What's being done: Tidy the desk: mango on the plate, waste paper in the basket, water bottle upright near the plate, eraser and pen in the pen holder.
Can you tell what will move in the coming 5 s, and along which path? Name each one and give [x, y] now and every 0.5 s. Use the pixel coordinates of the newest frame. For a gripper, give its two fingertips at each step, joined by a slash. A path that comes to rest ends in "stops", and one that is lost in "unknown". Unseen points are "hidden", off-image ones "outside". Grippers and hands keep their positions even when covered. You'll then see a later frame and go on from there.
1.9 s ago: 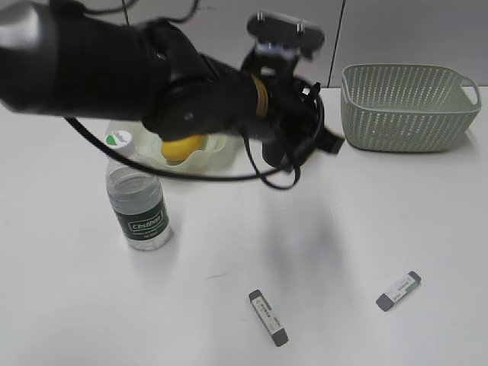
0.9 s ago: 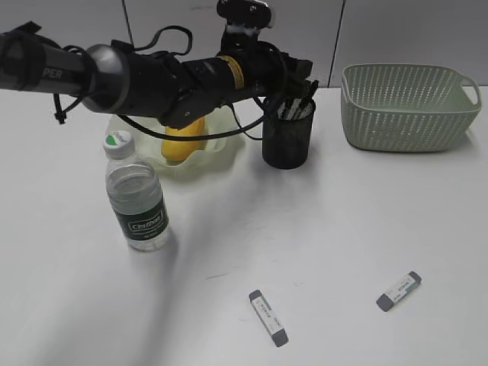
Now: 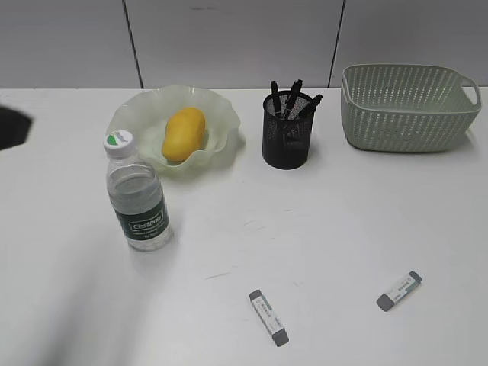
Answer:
grey and white eraser: [399, 290] [399, 290] [399, 290] [399, 290] [399, 290] [387, 289] [379, 257] [323, 49] hidden hidden hidden
robot's left gripper: outside/[28, 117] outside stops
robot's right gripper: outside outside outside outside [392, 273]/[437, 272] [377, 282]/[408, 289] [381, 267]/[395, 270] [315, 30]/[326, 29] [285, 65]/[303, 61] [349, 68]/[379, 57] outside

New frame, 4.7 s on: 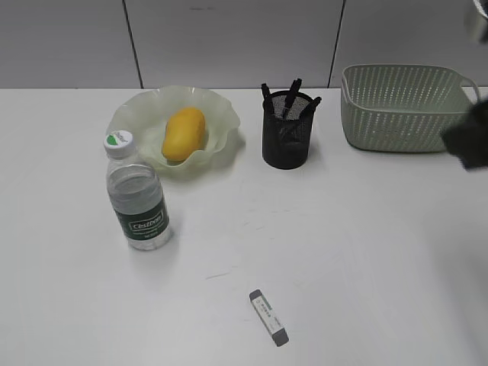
grey and white eraser: [268, 318] [268, 318] [268, 318] [268, 318] [268, 318] [268, 318] [268, 318] [269, 318] [271, 316] [268, 311] [258, 313]
robot's left gripper: outside outside outside outside [209, 268]/[234, 295] [294, 342]/[335, 364] [246, 293]/[281, 291] [246, 300]/[278, 296] [278, 293]/[308, 294] [271, 295]/[297, 315] [269, 299]/[291, 324]
robot's right gripper: [440, 129]/[473, 115] outside stops

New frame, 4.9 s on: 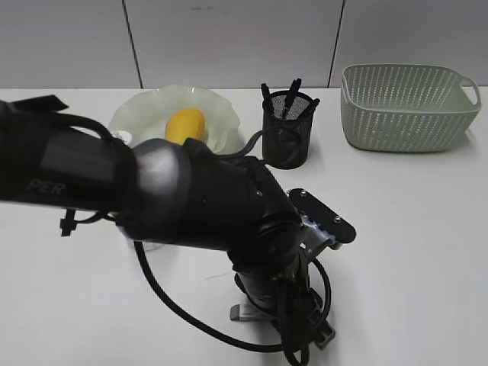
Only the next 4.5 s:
grey and white eraser: [258, 313] [258, 313] hidden hidden hidden [292, 133] stops
robot's left gripper: [271, 299]/[294, 323] [265, 302]/[279, 326] [358, 80]/[368, 88] [302, 20]/[310, 24] [293, 44]/[314, 52] [241, 68]/[261, 77] [12, 119]/[54, 143] outside stops

